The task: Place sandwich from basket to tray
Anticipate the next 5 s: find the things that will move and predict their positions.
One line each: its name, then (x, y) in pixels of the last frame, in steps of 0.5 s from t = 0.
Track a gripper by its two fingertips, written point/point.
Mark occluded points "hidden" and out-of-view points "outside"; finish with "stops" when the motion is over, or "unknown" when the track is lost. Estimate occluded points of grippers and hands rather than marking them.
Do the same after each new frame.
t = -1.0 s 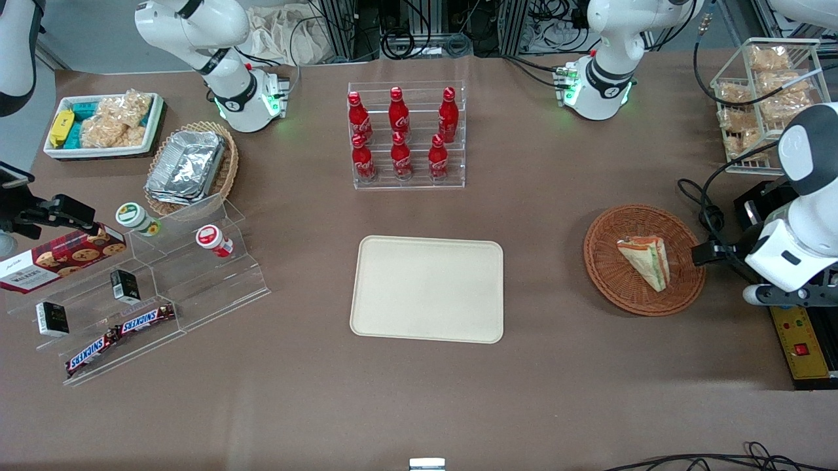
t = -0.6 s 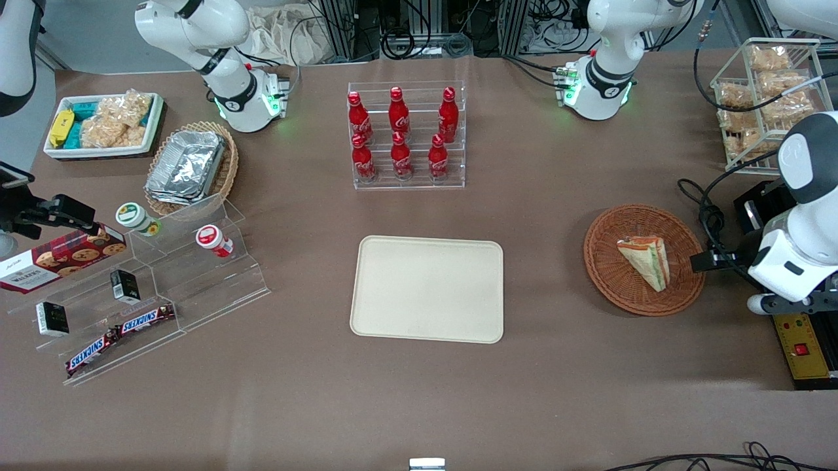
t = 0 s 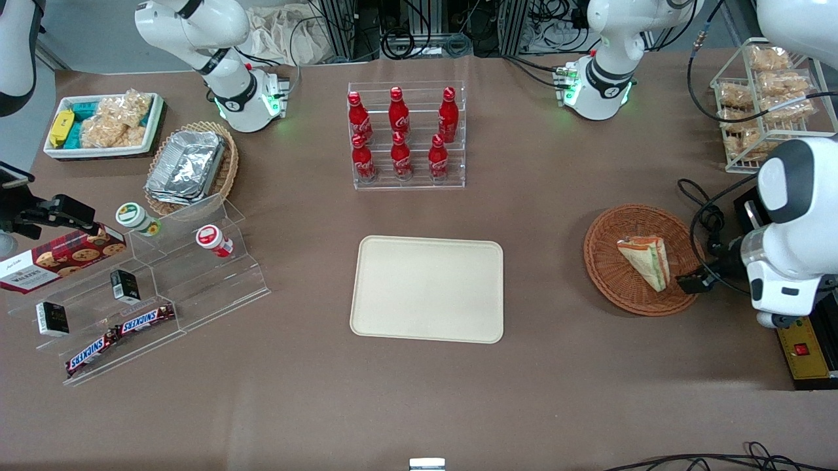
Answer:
wrapped triangular sandwich: (647, 259) (647, 259) (647, 259) (647, 259) (648, 260) (651, 263) (653, 265) (692, 280) (625, 288) (516, 288) hidden
gripper: (687, 287)/(720, 261) (659, 290)/(684, 261) (639, 278)/(663, 252) (646, 279)/(670, 253) (652, 274)/(678, 248) (642, 273)/(667, 250) (654, 271)/(662, 262) (700, 286)/(704, 282) (643, 293)/(649, 290) (513, 303)/(520, 302) (478, 285)/(484, 284)

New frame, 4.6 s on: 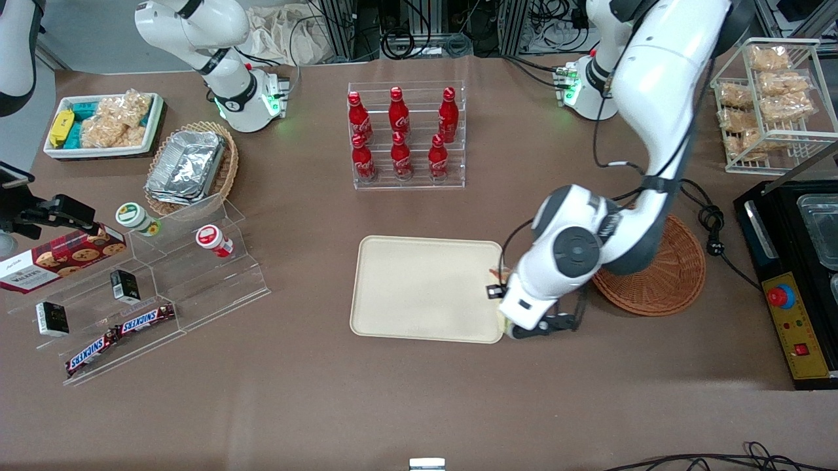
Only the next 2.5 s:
gripper: (504, 300)/(511, 299) (479, 285)/(485, 284) (477, 290)/(499, 287) (515, 297)/(553, 287) (590, 288)/(631, 274) (646, 232)/(692, 228)

